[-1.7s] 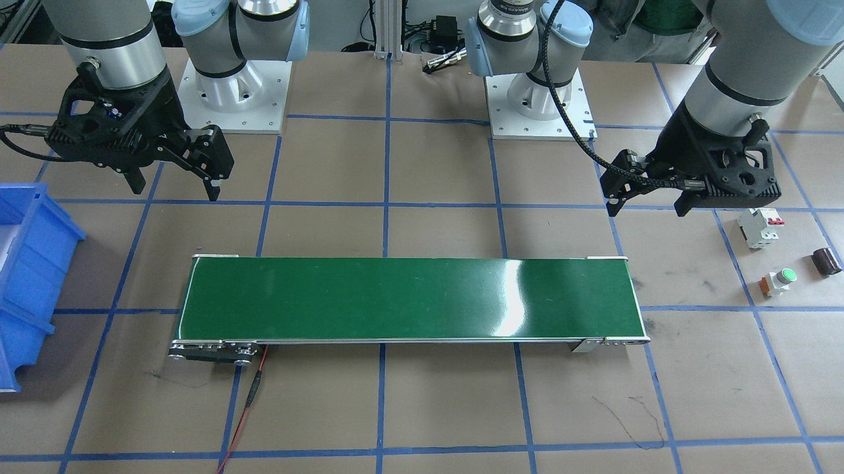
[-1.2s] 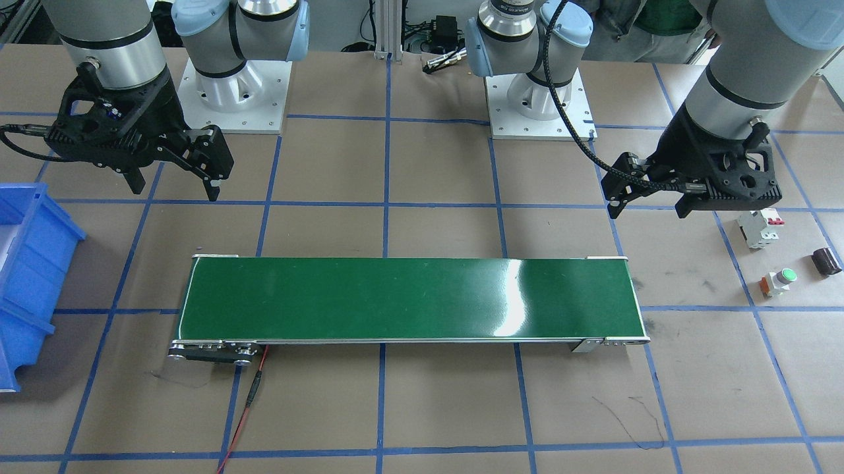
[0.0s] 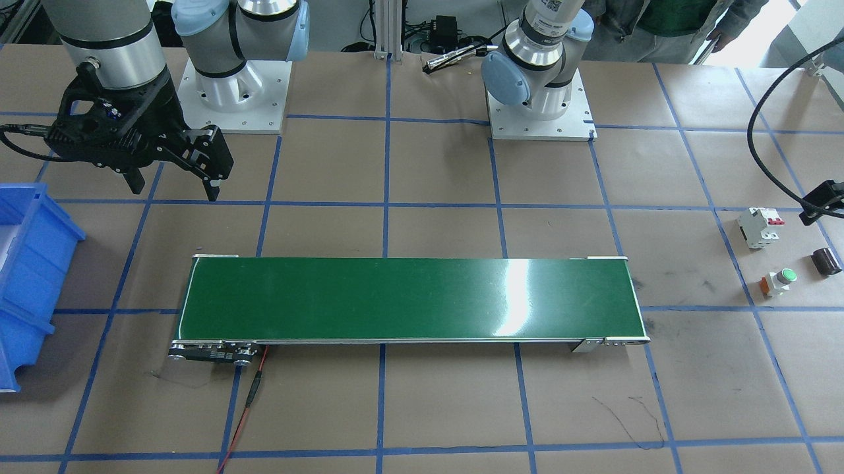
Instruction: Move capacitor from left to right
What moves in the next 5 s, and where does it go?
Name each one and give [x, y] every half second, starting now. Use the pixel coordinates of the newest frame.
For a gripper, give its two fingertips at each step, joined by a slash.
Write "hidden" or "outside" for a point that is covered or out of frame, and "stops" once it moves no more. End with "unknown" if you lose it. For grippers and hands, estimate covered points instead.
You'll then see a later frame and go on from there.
dark cylindrical capacitor: [826, 262] [826, 262] [826, 262] [826, 262] [826, 262] [826, 262] [826, 262] [826, 262] [829, 261] [834, 259] [796, 260]
robot's left gripper: outside/[806, 221] outside/[835, 243] outside/[839, 254] outside/[827, 258] outside/[818, 262] outside/[813, 260] [839, 258]/[813, 260] [829, 260]/[814, 261] outside outside [800, 241]/[780, 244]

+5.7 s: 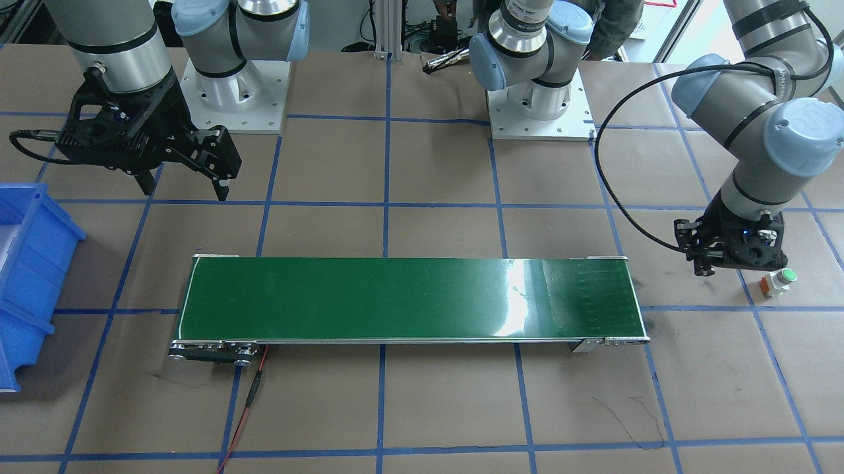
dark cylindrical capacitor: [703, 266] [666, 279] [629, 292] [603, 302] [603, 302] [602, 303] [589, 302] [557, 300] [519, 299] [484, 298] [464, 298]
robot's left gripper: [708, 258]/[688, 257] [643, 276]/[624, 272] [611, 286]/[593, 282] [609, 296]/[591, 294] [610, 295]/[592, 294] [609, 295]/[592, 295] [621, 296]/[585, 297] [687, 303]/[630, 311] [719, 294]/[657, 302] [732, 283]/[668, 293] [694, 260]/[635, 267]
robot's right gripper: [222, 197]/[155, 191] [223, 197]/[155, 191] [223, 197]/[155, 191] [223, 197]/[155, 191] [221, 196]/[153, 191] [220, 196]/[152, 191] [220, 195]/[152, 191] [220, 195]/[152, 191] [223, 199]/[155, 197] [237, 205]/[178, 209] [248, 219]/[200, 224]

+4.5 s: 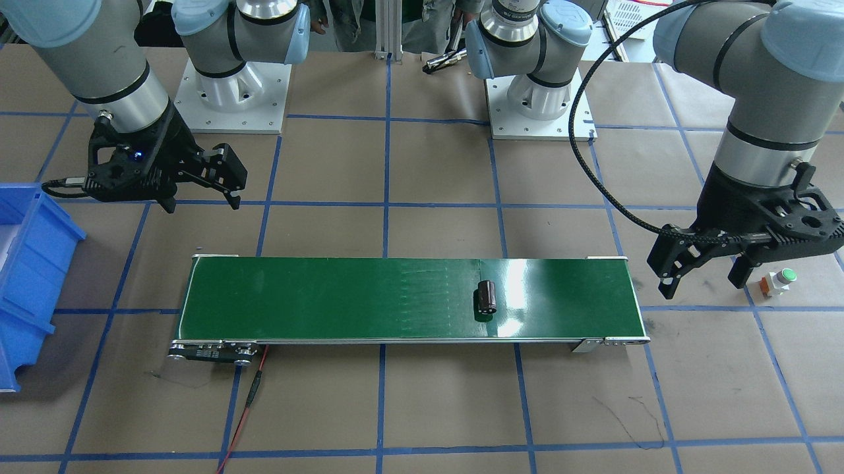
dark cylindrical capacitor: [485, 298] [466, 298] [447, 298] [427, 298] [407, 298] [387, 298] [364, 298] [342, 298] [320, 298] [298, 298] [275, 299]
robot's left gripper: [732, 284]/[668, 294] [697, 263]/[637, 270] [670, 222]/[614, 227] [667, 216]/[611, 221] [666, 216]/[611, 221] [665, 217]/[610, 222] [664, 217]/[609, 222] [664, 217]/[609, 222] [653, 220]/[599, 224] stops
robot's right gripper: [236, 205]/[176, 208] [247, 216]/[198, 221] [266, 250]/[223, 256] [276, 262]/[235, 268] [277, 265]/[237, 271] [285, 262]/[246, 269] [287, 261]/[250, 268] [287, 262]/[250, 268] [288, 264]/[253, 270] [288, 274]/[252, 280] [289, 282]/[254, 287]

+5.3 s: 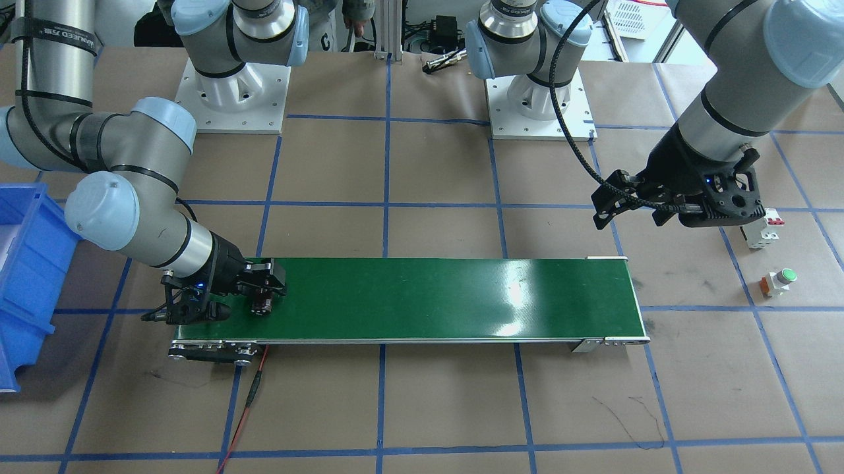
dark cylindrical capacitor: [261, 299] [238, 301] [189, 295] [71, 268] hidden hidden hidden hidden hidden hidden hidden
robot's right gripper: [288, 289]/[257, 293] [274, 297]/[257, 299] [220, 290]/[199, 291] [102, 263]/[76, 263] outside outside outside outside [4, 281]/outside outside outside

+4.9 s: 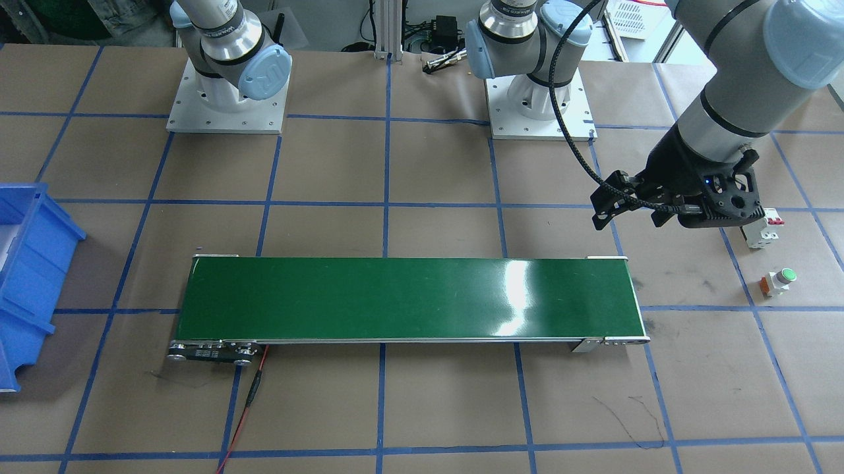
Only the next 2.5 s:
robot's right gripper: outside outside [5, 179]/outside [102, 181]/[33, 178] [177, 178]/[110, 175] [203, 174]/[135, 168]

